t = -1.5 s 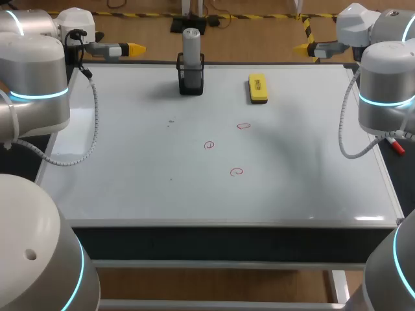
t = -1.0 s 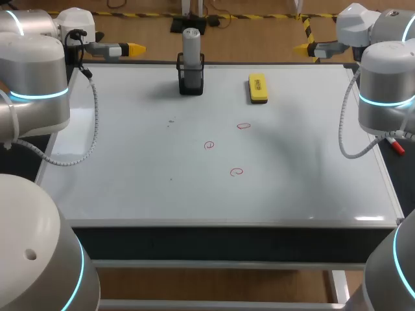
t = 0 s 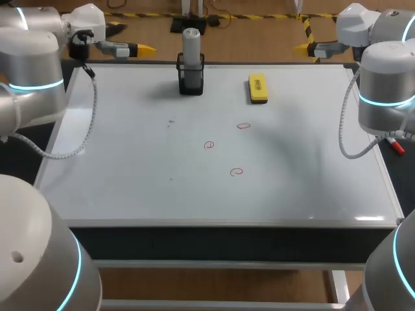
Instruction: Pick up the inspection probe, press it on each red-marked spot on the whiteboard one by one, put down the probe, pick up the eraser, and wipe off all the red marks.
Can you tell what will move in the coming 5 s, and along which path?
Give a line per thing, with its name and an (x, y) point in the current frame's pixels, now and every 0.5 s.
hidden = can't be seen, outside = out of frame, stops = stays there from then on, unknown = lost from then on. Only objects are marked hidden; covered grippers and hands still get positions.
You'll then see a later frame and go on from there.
grey cylindrical probe: (192, 60) (192, 60) (192, 60) (192, 60) (192, 60) (192, 60) (192, 55) (191, 50) (186, 41) (181, 32) (172, 29)
robot's left gripper: (139, 37) (159, 41) (179, 42) (194, 39) (198, 41) (200, 44) (199, 44) (199, 37) (197, 26) (195, 14) (178, 12)

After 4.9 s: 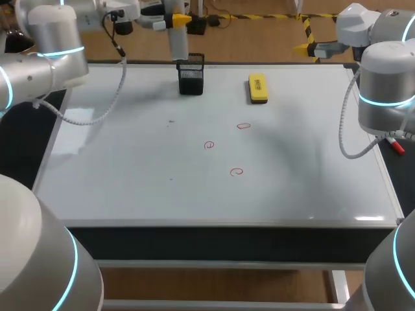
grey cylindrical probe: (176, 25) (154, 42) (131, 59) (116, 71) (112, 76) stops
robot's left gripper: (183, 10) (159, 22) (134, 42) (119, 60) stops
robot's right gripper: (314, 35) (314, 35) (314, 35) (314, 35) (313, 35) (283, 44) (283, 49) (281, 47) (275, 47) (269, 55) (264, 66)

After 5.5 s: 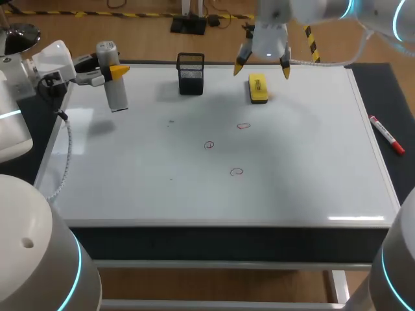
grey cylindrical probe: (112, 76) (112, 76) (112, 76) (112, 76) (112, 76) (112, 76) (112, 76) (112, 76) (112, 76) (137, 81) (168, 87)
yellow whiteboard eraser: (258, 88) (258, 88) (258, 88) (258, 88) (263, 81) (280, 75) (305, 77) (323, 86) (327, 87) stops
robot's left gripper: (118, 60) (118, 60) (118, 60) (118, 60) (118, 60) (118, 60) (118, 60) (118, 60) (118, 60) (131, 66) (175, 74)
robot's right gripper: (262, 76) (261, 83) (261, 86) (260, 87) (261, 83) (279, 73) (307, 77) (324, 87) (329, 87) stops

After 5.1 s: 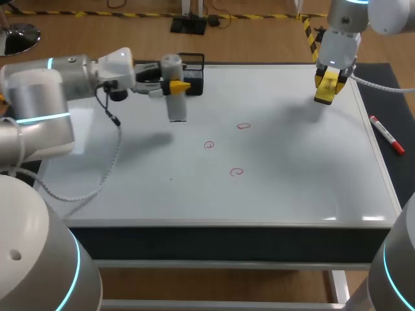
grey cylindrical probe: (174, 88) (193, 97) (204, 105) (207, 112) (207, 115) (206, 116) (200, 110) (160, 99) (130, 100) (114, 103) (115, 104)
yellow whiteboard eraser: (327, 87) (327, 87) (327, 87) (327, 87) (327, 87) (327, 87) (327, 87) (327, 87) (327, 87) (327, 87) (305, 85)
robot's left gripper: (182, 74) (204, 82) (213, 93) (217, 100) (215, 103) (215, 103) (209, 96) (168, 84) (137, 86) (121, 88) (121, 88)
robot's right gripper: (329, 87) (329, 87) (329, 87) (329, 87) (329, 87) (329, 87) (329, 87) (329, 87) (329, 87) (329, 87) (305, 86)

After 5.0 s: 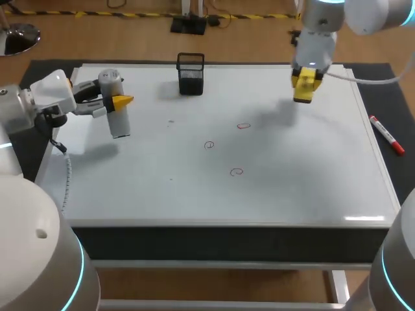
yellow whiteboard eraser: (305, 85) (266, 105) (226, 126) (205, 139) (204, 145) (205, 148) (212, 146) (221, 144) (224, 139) (209, 130) (202, 140)
robot's right gripper: (305, 86) (257, 108) (225, 126) (203, 139) (205, 145) (205, 148) (210, 147) (221, 143) (228, 138) (210, 130) (202, 139)

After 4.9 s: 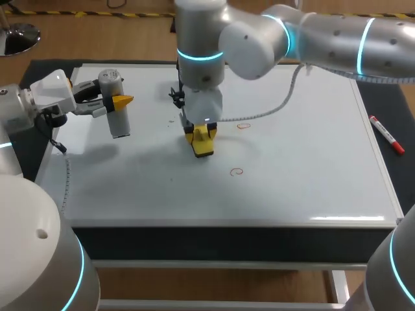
grey cylindrical probe: (115, 104) (115, 104) (115, 104) (115, 104) (115, 104) (115, 104) (115, 104) (115, 103) (115, 103) (149, 91) (185, 88)
yellow whiteboard eraser: (201, 139) (206, 144) (216, 136) (226, 128) (250, 112) (285, 96) (307, 89) (311, 87) (315, 86) stops
robot's left gripper: (121, 88) (121, 88) (121, 88) (121, 88) (121, 88) (121, 88) (121, 88) (121, 88) (122, 88) (157, 77) (203, 69)
robot's right gripper: (201, 139) (207, 144) (218, 141) (224, 135) (247, 110) (286, 95) (312, 89) (316, 86) stops

